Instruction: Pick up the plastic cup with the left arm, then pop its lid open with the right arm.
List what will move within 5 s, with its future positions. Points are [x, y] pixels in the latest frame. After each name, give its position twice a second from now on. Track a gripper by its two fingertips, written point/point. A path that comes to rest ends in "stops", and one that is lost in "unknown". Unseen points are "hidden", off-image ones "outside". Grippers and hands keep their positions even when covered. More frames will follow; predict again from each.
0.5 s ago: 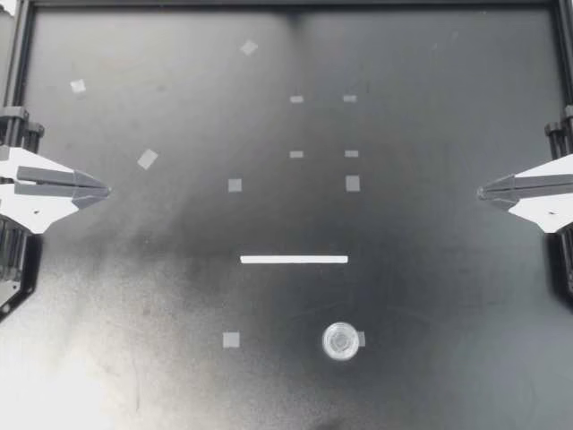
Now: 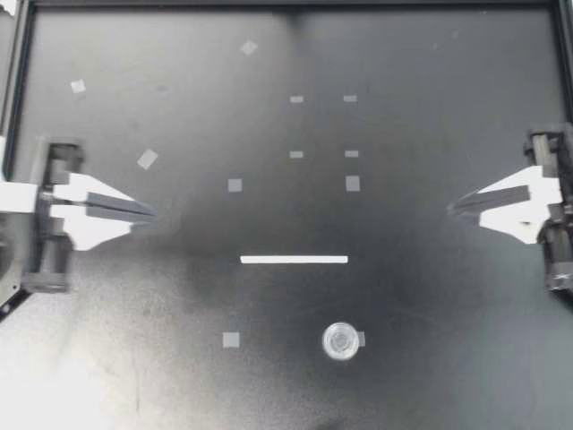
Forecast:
clear plastic cup: [340, 341] [340, 341] [340, 341] [340, 341] [340, 341] [340, 341] [342, 341] [345, 340] [347, 340] [348, 339] [343, 329]
clear round plastic lid: [340, 341] [340, 341] [340, 341] [340, 341] [340, 341] [340, 341] [344, 341] [353, 341] [358, 340] [358, 340] [352, 331]
robot's left gripper: [142, 214]/[142, 214] [229, 291]/[227, 303] [259, 296]/[250, 343] [292, 307]/[283, 353] [316, 313]/[307, 359] [322, 307]/[314, 351] [328, 306]/[320, 351] [335, 307]/[327, 352] [339, 308]/[331, 352] [340, 309]/[333, 352] [339, 321]/[336, 339]
robot's right gripper: [461, 210]/[461, 210] [416, 291]/[416, 291] [369, 327]/[369, 327] [368, 341]/[368, 341] [364, 342]/[364, 342] [362, 343]/[362, 343] [361, 343]/[361, 343] [368, 348]/[368, 348] [370, 348]/[370, 348] [370, 349]/[370, 349] [376, 346]/[376, 346]

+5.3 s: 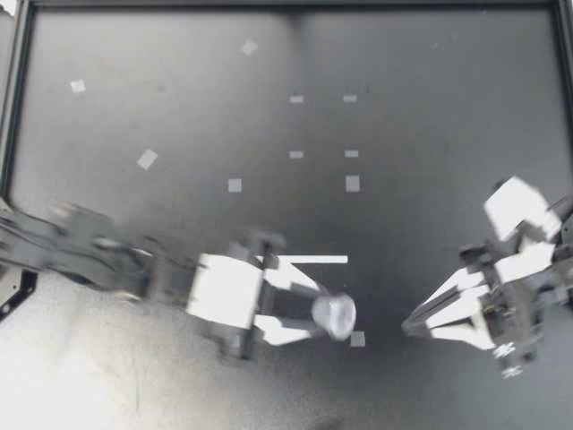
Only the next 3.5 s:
clear plastic cup: [333, 316] [304, 241] [305, 245] [307, 248] [309, 250] stops
clear round plastic lid: [341, 317] [307, 241] [285, 253] [283, 328] [300, 428] stops
robot's left gripper: [321, 297]/[317, 319] [287, 231]/[289, 254] [294, 235]/[296, 258] [296, 237]/[297, 260] [298, 242]/[299, 264] stops
robot's right gripper: [419, 329]/[418, 322] [388, 272]/[372, 257] [359, 258]/[340, 247] [428, 238]/[385, 197] [411, 281]/[399, 207] stops

